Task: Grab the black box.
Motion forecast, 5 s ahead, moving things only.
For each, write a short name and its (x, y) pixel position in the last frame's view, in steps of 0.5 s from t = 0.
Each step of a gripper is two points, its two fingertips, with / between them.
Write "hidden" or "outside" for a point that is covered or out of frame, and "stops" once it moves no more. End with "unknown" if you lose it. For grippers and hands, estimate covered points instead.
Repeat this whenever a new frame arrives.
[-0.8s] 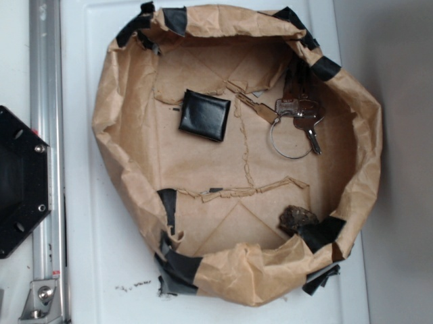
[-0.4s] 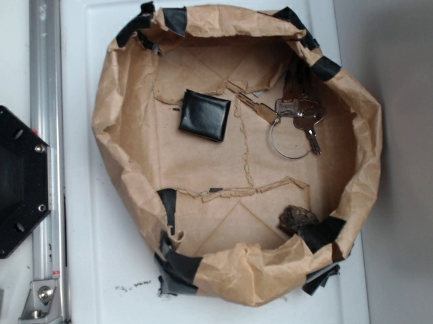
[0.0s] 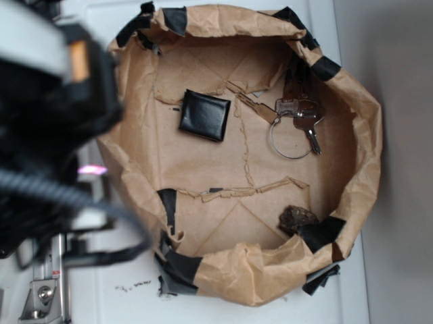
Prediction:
black robot gripper: (85, 217)/(76, 145) (207, 152)/(220, 80) (207, 142)/(235, 76) (192, 145)/(225, 83) (182, 159)/(207, 90) (171, 170)/(186, 95) (173, 151)/(190, 80) (184, 142)/(203, 75) (214, 144)/(228, 84) (220, 145)/(232, 93) (214, 134)/(230, 87)

